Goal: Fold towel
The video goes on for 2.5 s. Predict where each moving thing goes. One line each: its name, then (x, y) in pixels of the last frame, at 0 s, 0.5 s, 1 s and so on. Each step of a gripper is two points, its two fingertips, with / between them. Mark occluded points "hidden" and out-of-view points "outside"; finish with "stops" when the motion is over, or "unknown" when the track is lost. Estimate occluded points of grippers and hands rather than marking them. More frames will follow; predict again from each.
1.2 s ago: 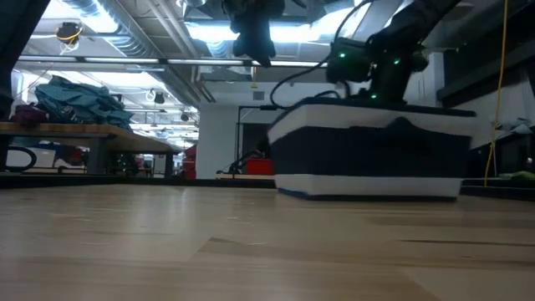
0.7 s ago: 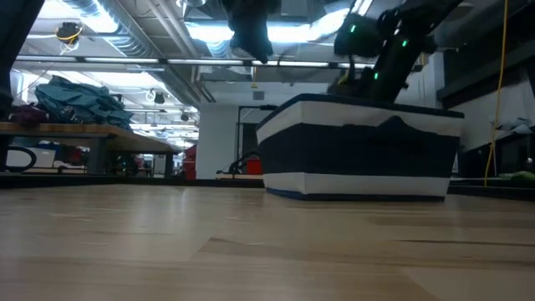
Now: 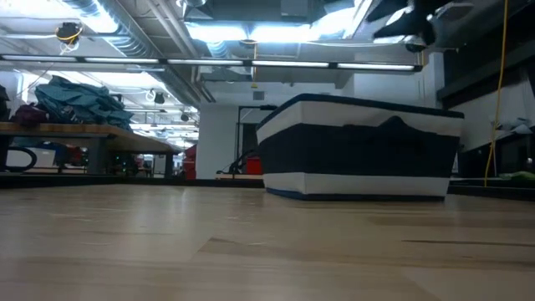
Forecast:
robot's left gripper: outside outside (155, 6)/outside (141, 45)/(127, 29) (138, 85)/(126, 71) (138, 87)/(126, 72)
robot's right gripper: (362, 24)/(369, 39) (405, 43)/(409, 59) (409, 72)/(403, 92) (418, 74)/(408, 96) (433, 81)/(418, 103) (424, 90)/(412, 109)

